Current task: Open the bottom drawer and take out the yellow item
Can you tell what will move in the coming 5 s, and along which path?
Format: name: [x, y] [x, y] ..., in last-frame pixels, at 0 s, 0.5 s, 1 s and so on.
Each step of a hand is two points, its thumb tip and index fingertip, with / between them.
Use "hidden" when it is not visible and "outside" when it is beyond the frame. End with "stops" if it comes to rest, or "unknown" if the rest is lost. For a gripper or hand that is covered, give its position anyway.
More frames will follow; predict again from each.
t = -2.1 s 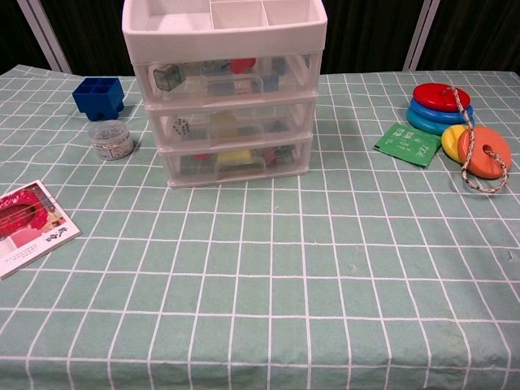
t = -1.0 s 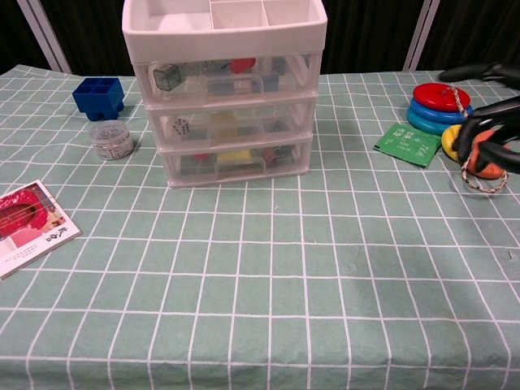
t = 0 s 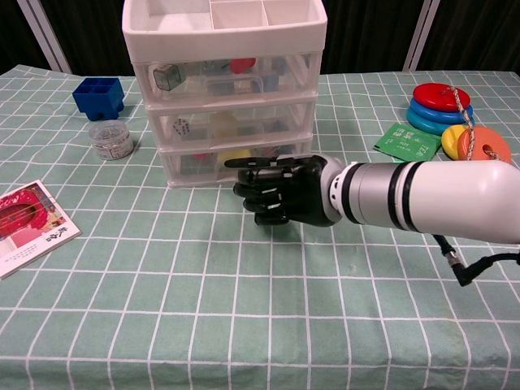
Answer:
clear plastic drawer: [236, 148] [236, 148] [234, 147] [232, 147] [232, 149] [232, 149] [231, 149] [230, 148] [231, 161] [235, 189] [237, 199]
yellow wrapped packet: [234, 157] [234, 157] [232, 156] [229, 156] [230, 158] [230, 158] [230, 157] [229, 155] [230, 171] [233, 202] [235, 214]
five-fingered robot hand: [240, 176]/[225, 163] [230, 184]/[222, 171] [226, 184]/[218, 170] [222, 188]/[211, 174] [228, 194]/[213, 176] [252, 189]/[231, 160] [280, 179]/[252, 144] [278, 175]/[251, 147] [280, 176]/[253, 163] [288, 197]/[258, 195] [296, 214]/[262, 185]

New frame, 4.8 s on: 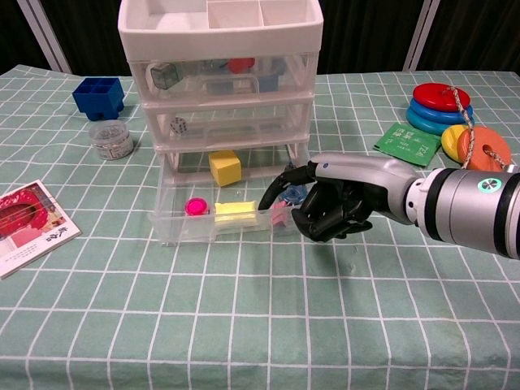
yellow wrapped packet: [235, 213] [235, 215] [235, 215] [235, 215] [234, 215] [232, 212] [220, 205] [214, 199] [210, 197] [210, 197] [193, 170]
five-fingered robot hand: [293, 212]/[262, 209] [300, 218]/[262, 150] [270, 190]/[221, 150] [250, 205]/[198, 182] [253, 214]/[203, 192] [251, 214]/[206, 194] [238, 209]/[195, 186] [231, 203]/[193, 184] [223, 200]/[192, 184] [230, 203]/[191, 188] [205, 177]/[181, 163]

